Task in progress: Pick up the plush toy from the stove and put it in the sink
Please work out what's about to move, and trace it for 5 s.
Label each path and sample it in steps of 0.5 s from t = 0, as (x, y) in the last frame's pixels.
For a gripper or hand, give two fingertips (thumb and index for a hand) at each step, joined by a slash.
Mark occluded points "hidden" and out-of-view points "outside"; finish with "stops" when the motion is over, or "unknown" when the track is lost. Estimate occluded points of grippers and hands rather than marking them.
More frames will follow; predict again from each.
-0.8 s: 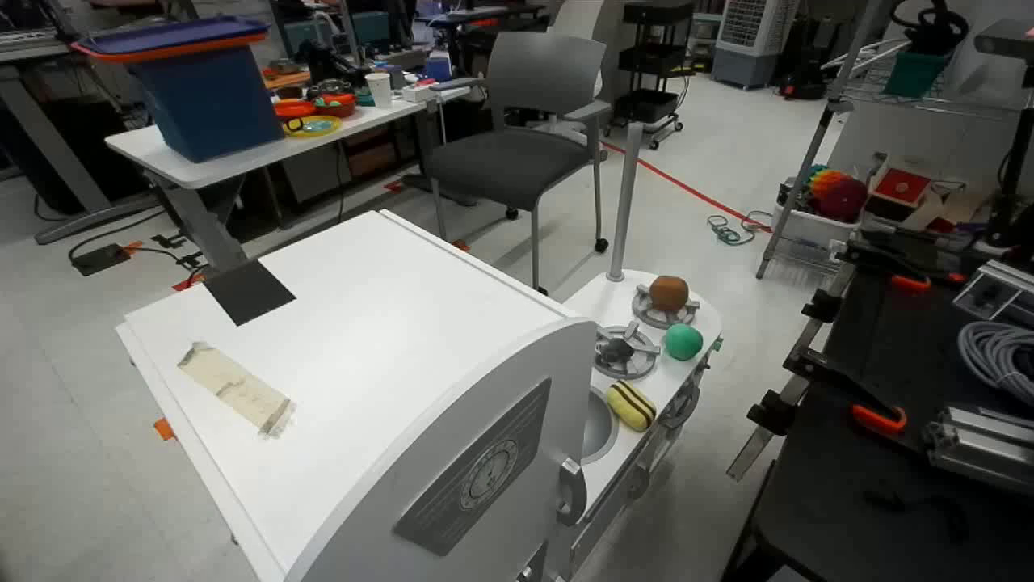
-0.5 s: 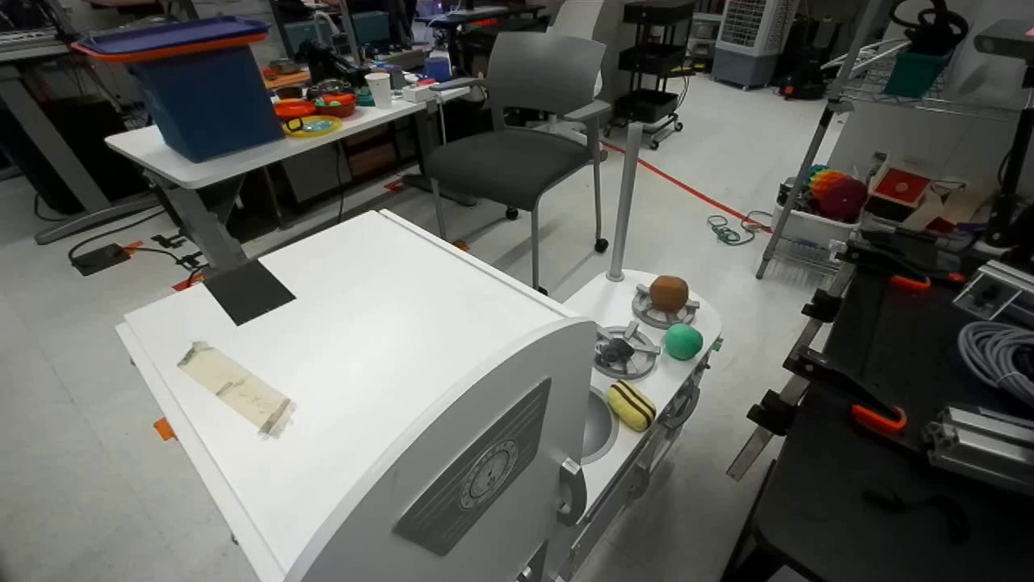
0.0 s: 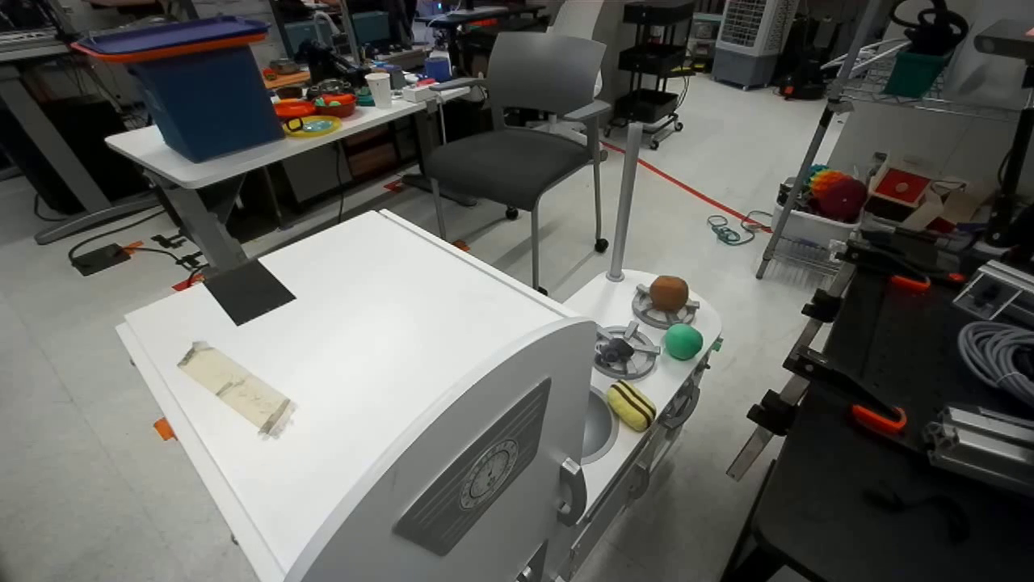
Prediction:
yellow striped plush toy: (630, 406) (630, 406) (630, 406) (630, 406) (630, 406) (630, 406) (630, 406) (625, 405) (616, 401) (600, 404) (580, 422)
human hand: outside outside outside (942, 60)/(912, 85) (914, 136)/(887, 162) (868, 171)/(846, 194) (842, 183)/(816, 205) (827, 195)/(803, 214) (829, 185)/(805, 205) (824, 182)/(800, 203) (816, 193)/(791, 214)
gripper: outside outside (892, 60)/(849, 86) (743, 175)/(695, 189) (723, 290)/(672, 296) (717, 368)/(670, 380) (672, 402)/(631, 422) (644, 402)/(614, 423) (630, 403)/(620, 411) (604, 413)/(597, 417) (585, 424)/(572, 431)

